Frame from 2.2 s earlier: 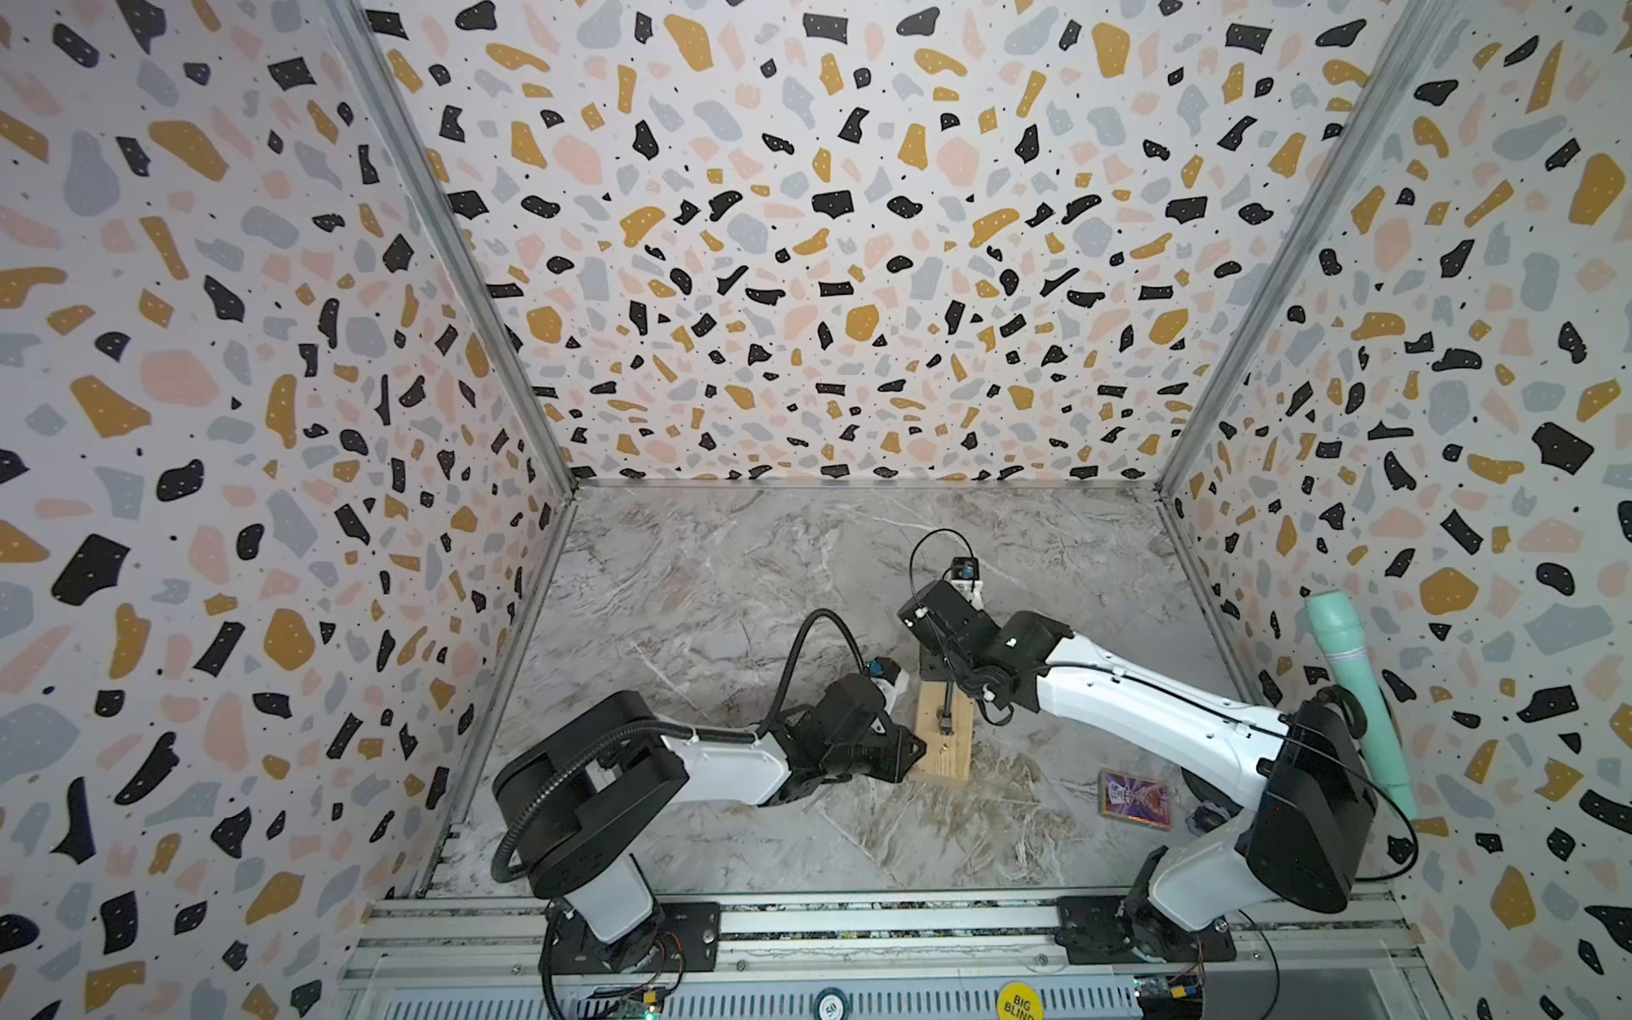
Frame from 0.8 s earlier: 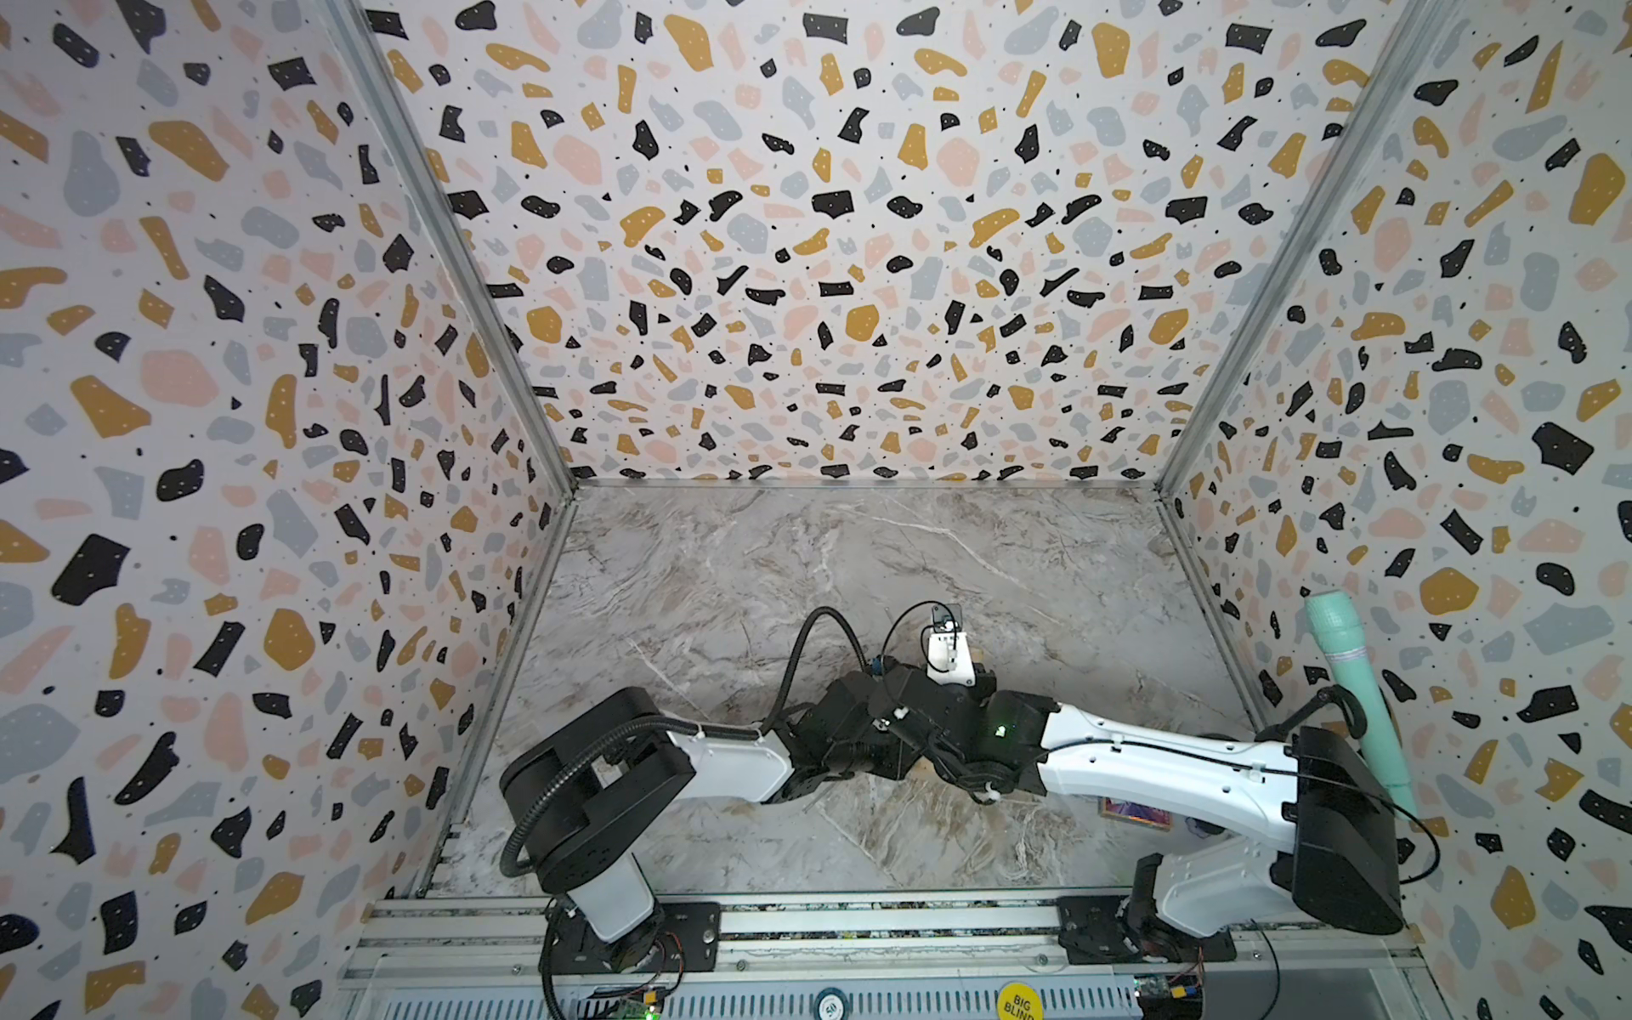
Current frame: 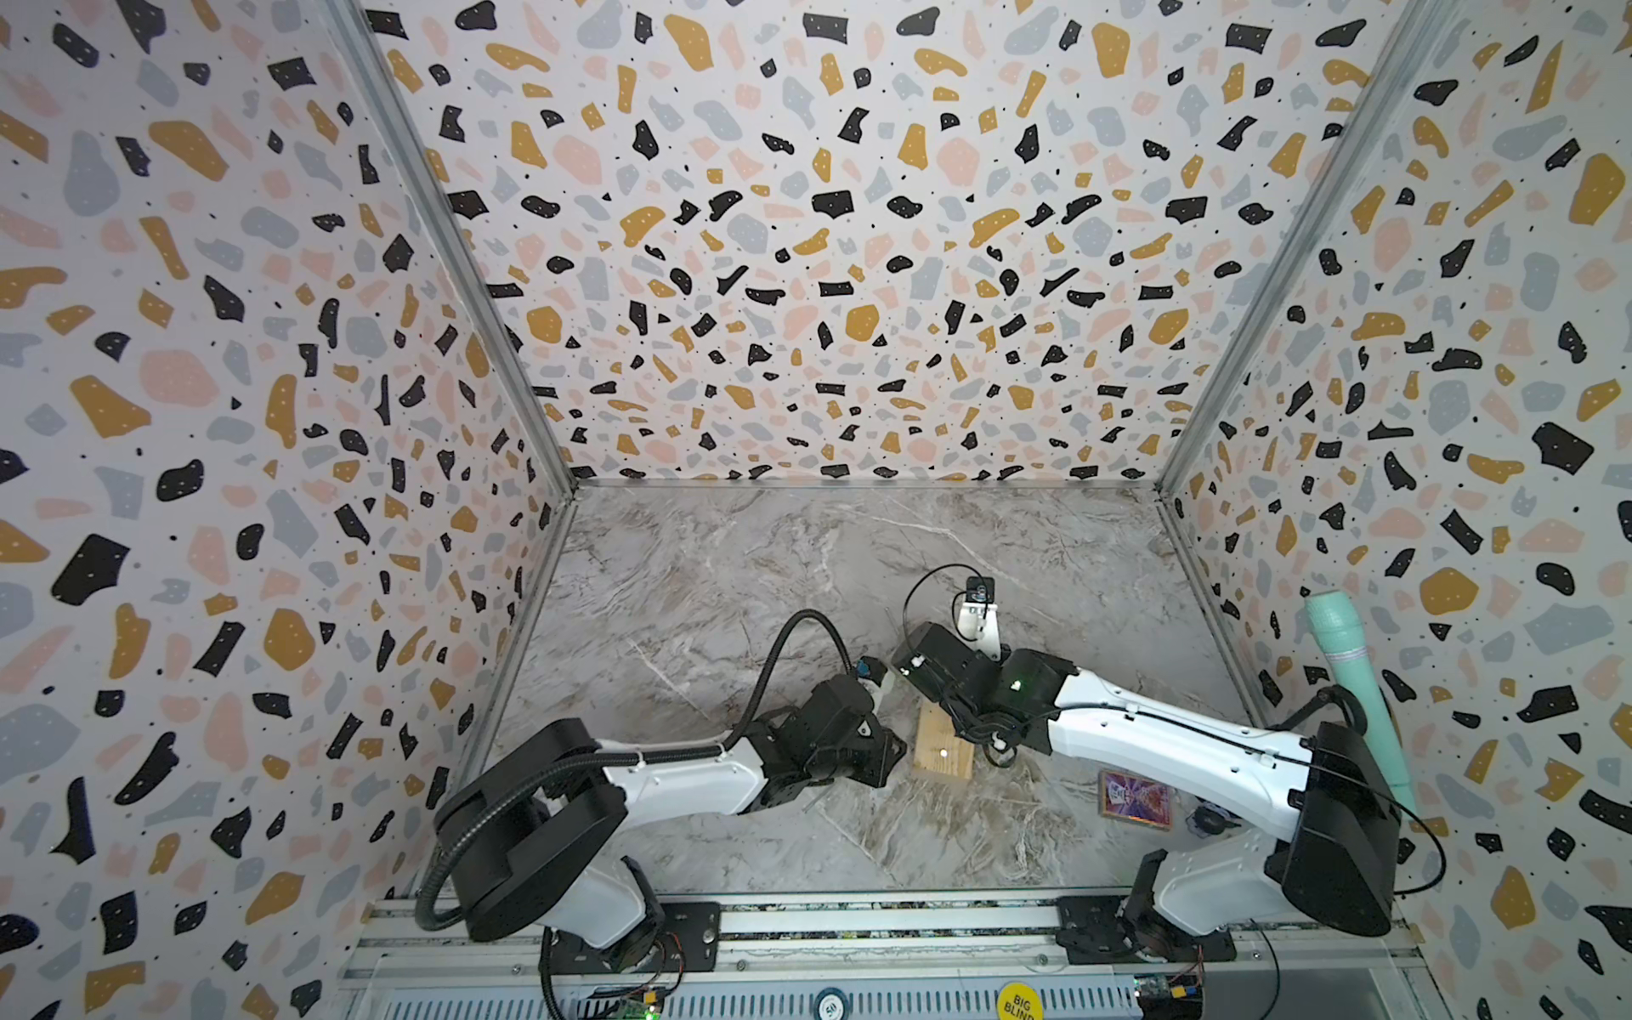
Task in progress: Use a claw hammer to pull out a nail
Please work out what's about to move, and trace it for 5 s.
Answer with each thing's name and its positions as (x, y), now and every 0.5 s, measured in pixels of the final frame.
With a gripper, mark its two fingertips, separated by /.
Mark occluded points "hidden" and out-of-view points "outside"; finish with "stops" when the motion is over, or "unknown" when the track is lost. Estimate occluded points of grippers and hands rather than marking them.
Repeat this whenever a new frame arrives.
wooden block: (946, 711) (949, 711) (949, 711) (949, 711) (949, 711) (949, 711) (949, 711) (954, 700) (964, 681) (980, 662) (989, 650)
claw hammer with black handle: hidden hidden hidden hidden hidden hidden (954, 678) (975, 664) (1010, 640) (1023, 597) (1024, 569)
robot's left gripper: (892, 745)/(905, 749) (912, 760)/(925, 768) (907, 749)/(920, 756) (898, 768)/(911, 775) (912, 750)/(925, 756) (906, 766)/(918, 771) (909, 766)/(921, 769) (903, 751)/(915, 752) (900, 711)/(913, 711) (909, 639)/(922, 638) (897, 660)/(910, 660)
robot's right gripper: (962, 647)/(974, 648) (972, 653)/(983, 655) (985, 662)/(997, 666) (1002, 662)/(1013, 668) (1006, 667)/(1018, 672) (969, 634)/(981, 634) (951, 638)/(961, 635) (952, 651)/(962, 647) (1013, 608)/(1023, 607) (1029, 575)/(1039, 575) (1023, 524)/(1032, 525)

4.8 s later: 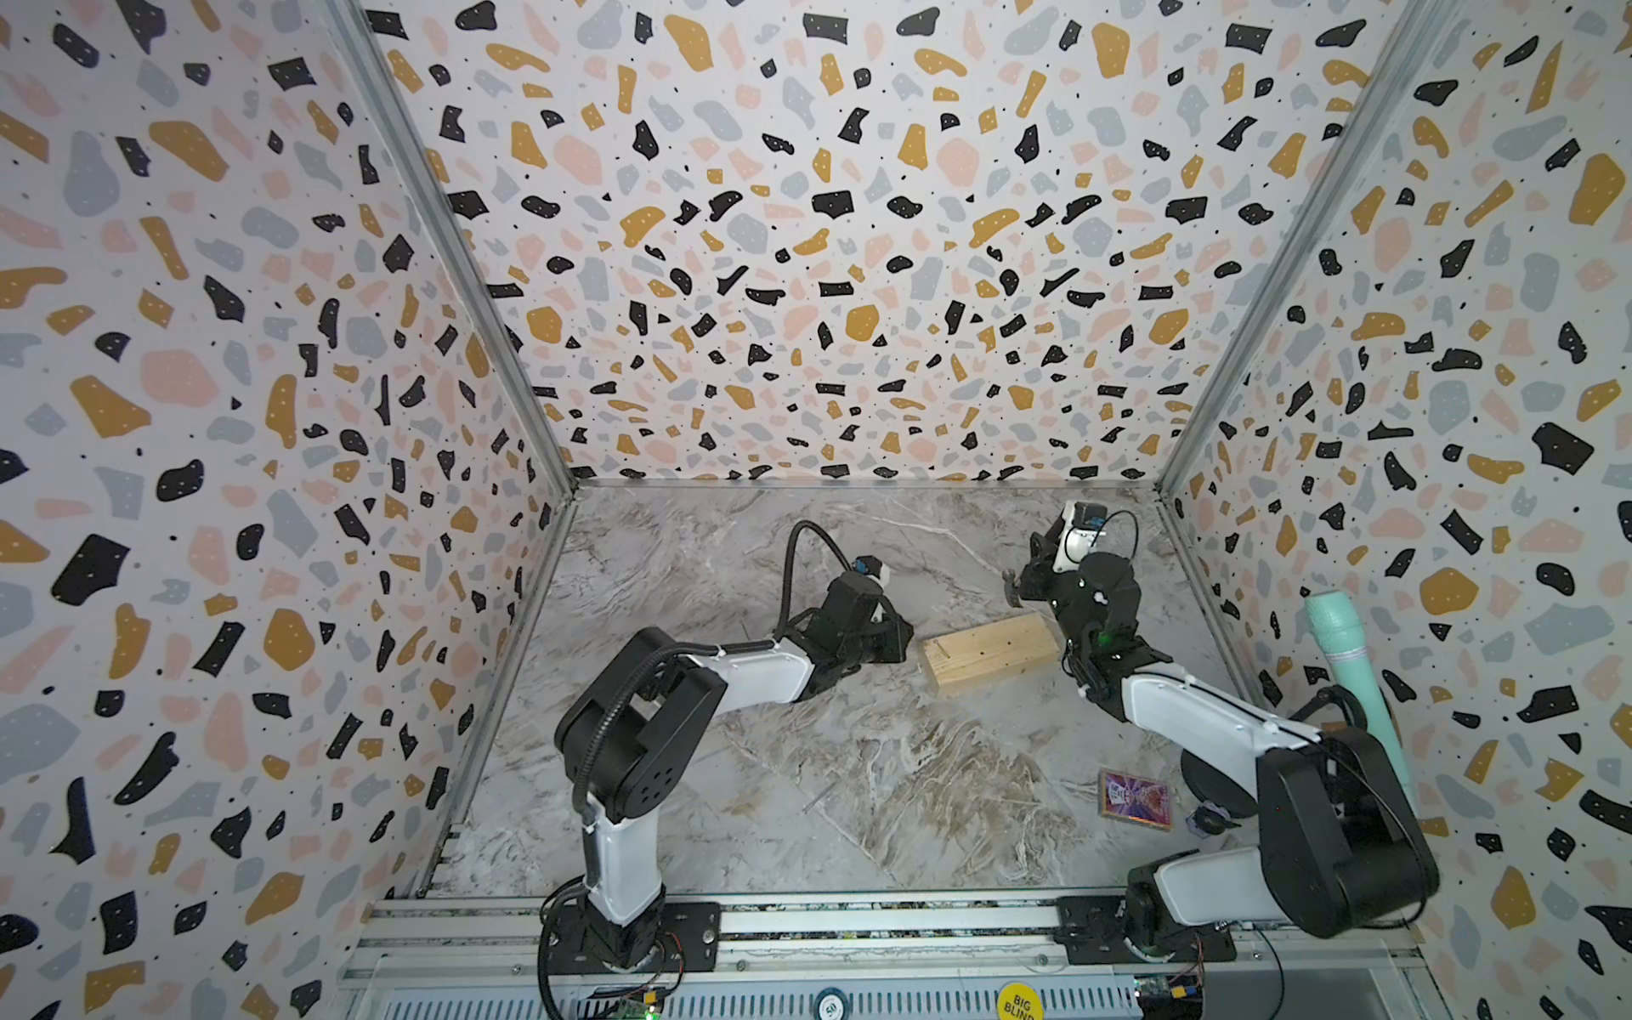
wooden block: (989, 650) (989, 650) (989, 650) (989, 653) (989, 653) (989, 655) (978, 682) (964, 701) stops
claw hammer with black handle: (1030, 571) (1015, 566) (1017, 579) (1012, 595) (1012, 605) (1010, 586) (1008, 621) (1010, 645) (992, 609) (972, 581) (961, 584)
robot's left gripper: (901, 633)/(913, 632) (940, 703)/(953, 705) (949, 699)/(961, 701) (929, 683)/(941, 683) (918, 668)/(929, 668) (929, 685)/(940, 685) (931, 673)/(943, 673) (919, 669)/(931, 669) (950, 688)/(963, 689) stops
robot's right gripper: (1033, 535)/(1043, 535) (1012, 535)/(1021, 535) (1014, 551)/(1023, 551) (1006, 567)/(1015, 567) (1010, 580)/(1020, 581) (1006, 554)/(1016, 554) (1005, 581)/(1014, 581) (1012, 612)/(1022, 612) (1000, 559)/(1010, 560) (980, 542)/(990, 543) (967, 544)/(977, 545)

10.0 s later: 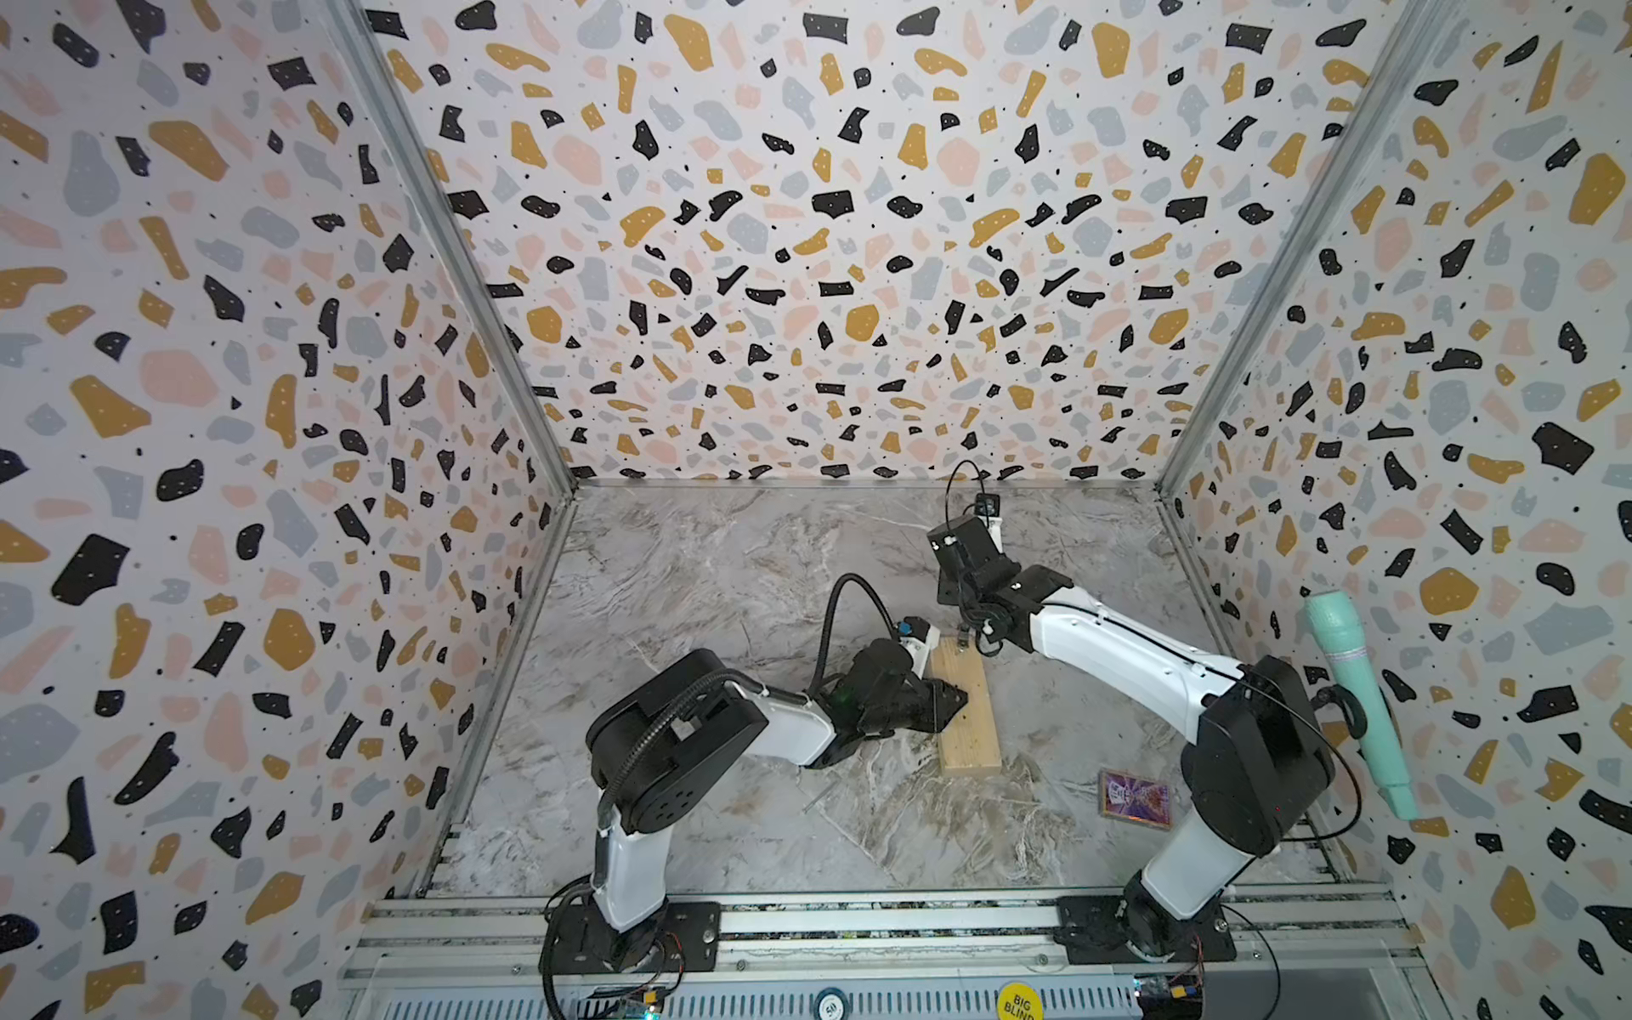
claw hammer with black handle: (964, 599) hidden hidden hidden hidden hidden hidden (1030, 640) (1042, 637) (1049, 635) (1040, 655)
robot's left gripper: (957, 699)/(968, 701) (957, 699)/(968, 701) (958, 700)/(968, 701) (958, 700)/(968, 701) (957, 699)/(967, 701) (956, 698)/(967, 700) (908, 649)/(923, 651) (829, 605)/(862, 608) (820, 614)/(854, 616) stops
robot's right gripper: (966, 566)/(977, 567) (960, 570)/(971, 570) (958, 567)/(969, 568) (965, 583)/(976, 583) (968, 577)/(979, 577) (1016, 570)/(1026, 573) (1050, 577)/(1060, 580) (1049, 606)/(1059, 609) (1046, 617)/(1056, 618) (1044, 609)/(1054, 611) (1033, 652)/(1044, 655)

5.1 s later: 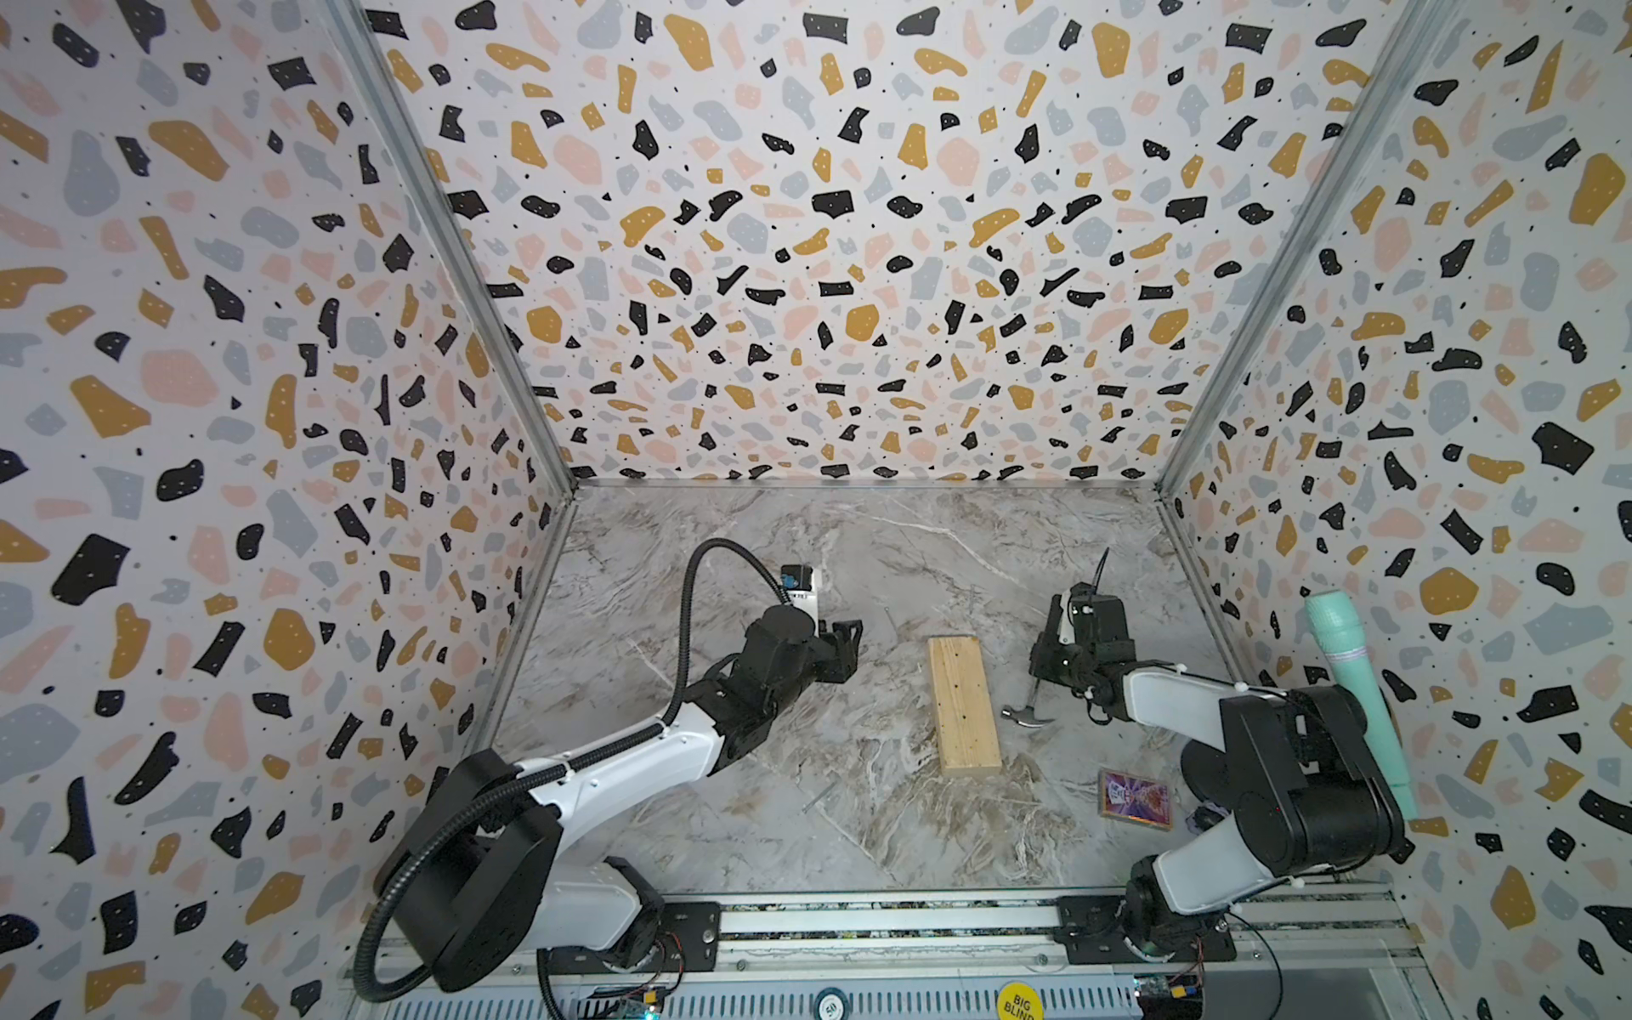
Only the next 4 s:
robot's left gripper: (824, 623)/(858, 624) (806, 620)/(844, 620) (627, 624)/(695, 600) (567, 681)/(633, 646) (598, 652)/(665, 632) stops
robot's right gripper: (1032, 651)/(1043, 655) (1034, 631)/(1063, 641) (1089, 594)/(1155, 615) (1092, 621)/(1159, 634) (1070, 626)/(1135, 627) (1049, 627)/(1111, 621) stops

